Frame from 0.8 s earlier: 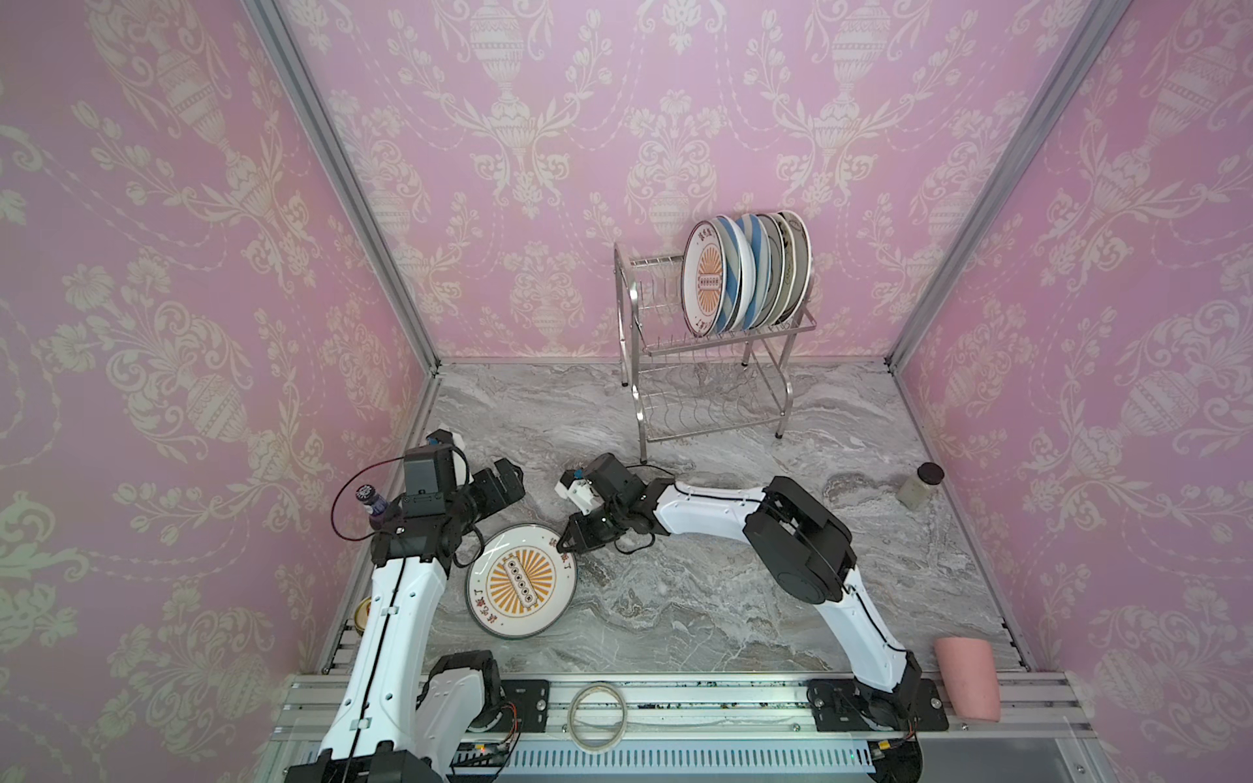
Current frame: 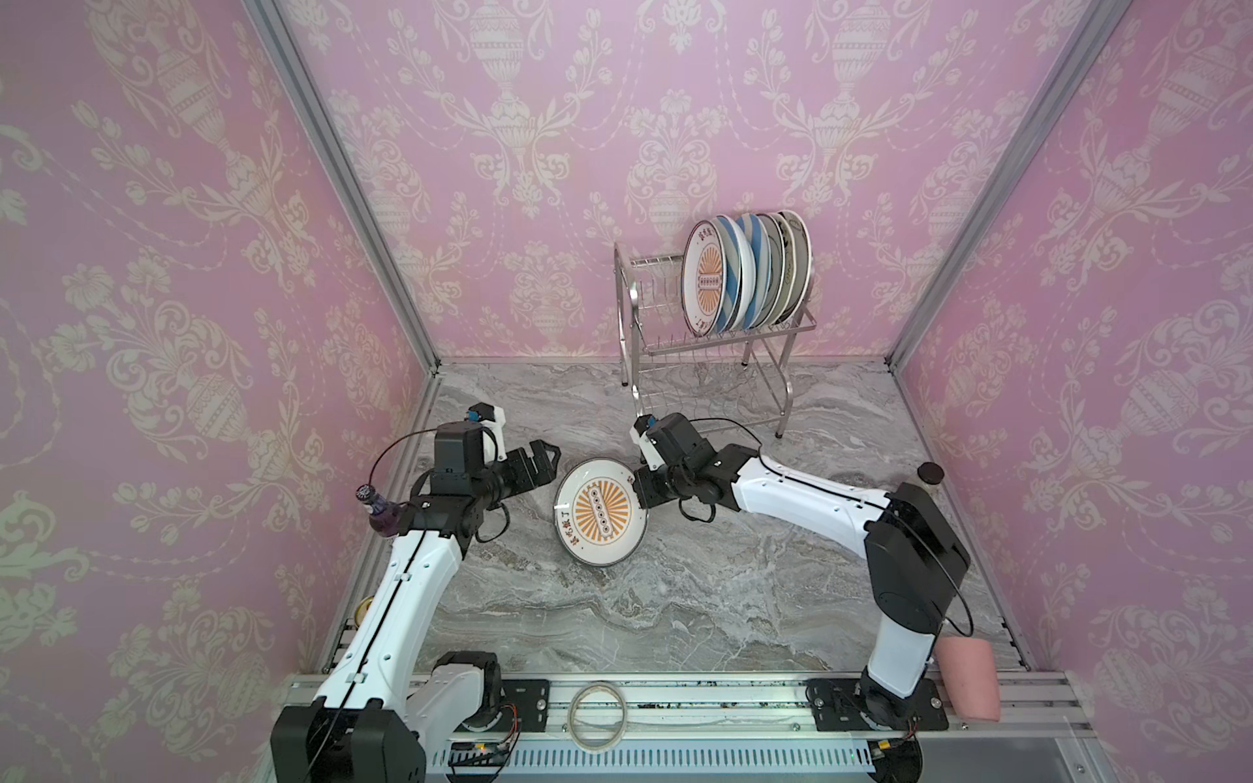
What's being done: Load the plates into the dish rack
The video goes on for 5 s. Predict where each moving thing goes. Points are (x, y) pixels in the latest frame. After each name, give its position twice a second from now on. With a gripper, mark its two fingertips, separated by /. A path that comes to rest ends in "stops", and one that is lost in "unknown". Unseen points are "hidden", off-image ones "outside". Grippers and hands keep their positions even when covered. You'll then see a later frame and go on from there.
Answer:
white plate with orange sunburst: (601, 513) (662, 463) (722, 386) (709, 314) (682, 255) (691, 257) (691, 268) (691, 272) stops
robot's left gripper: (515, 467)/(558, 452) (549, 435)/(592, 428) (572, 419)/(615, 418) (580, 423)/(621, 423) (583, 431)/(624, 431) (585, 432)/(625, 432) (585, 433)/(624, 434) (582, 433)/(622, 434) (572, 433)/(613, 434) stops
robot's right gripper: (633, 488)/(635, 487) (699, 446)/(701, 445) (770, 374)/(773, 374) (753, 308)/(756, 307) (719, 254)/(722, 254) (723, 255)/(726, 254) (718, 266)/(721, 265) (718, 267)/(720, 267) (712, 267)/(715, 267) (701, 267)/(703, 267) (696, 276)/(705, 275)

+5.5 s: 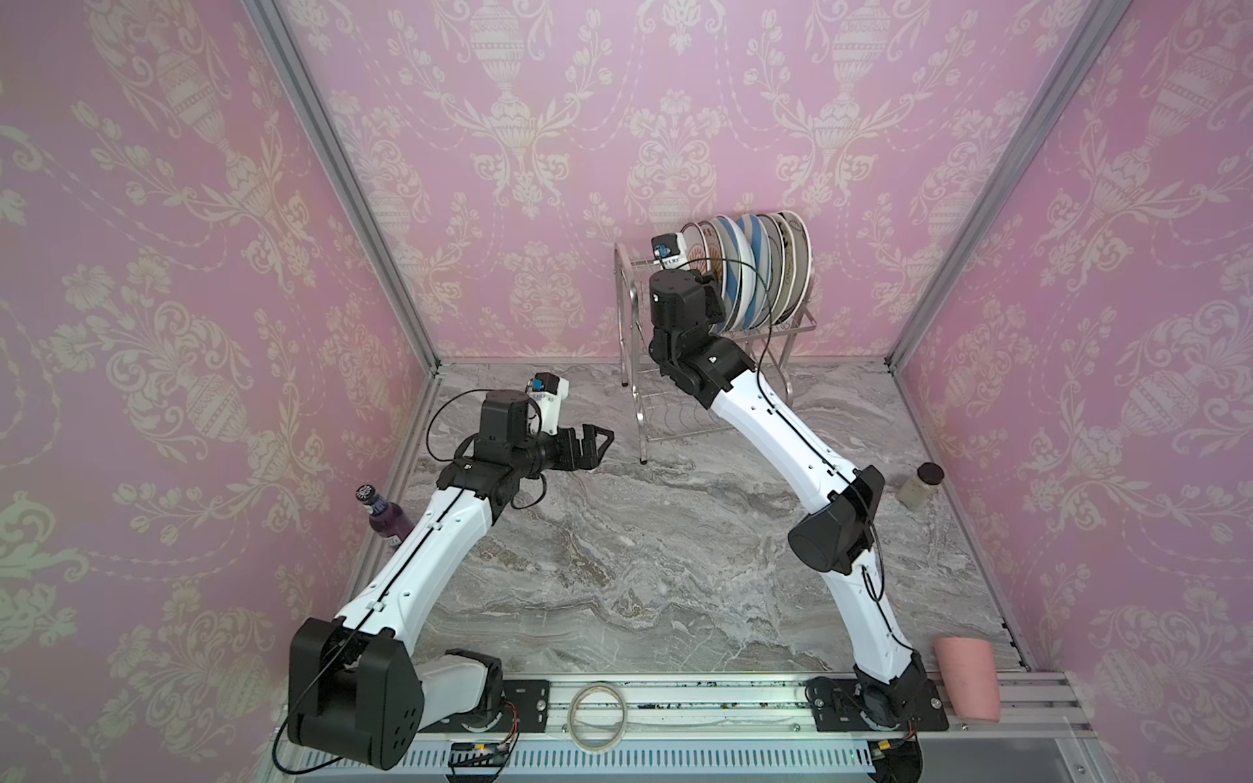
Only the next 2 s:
robot's left gripper: (571, 435)/(612, 436) (553, 433)/(597, 433) (493, 442)/(544, 433) (452, 497)/(501, 482) (477, 475)/(525, 468)
robot's right gripper: (691, 277)/(715, 272) (703, 270)/(747, 260) (837, 371)/(902, 375) (816, 479)/(868, 485) (800, 470)/(846, 472)

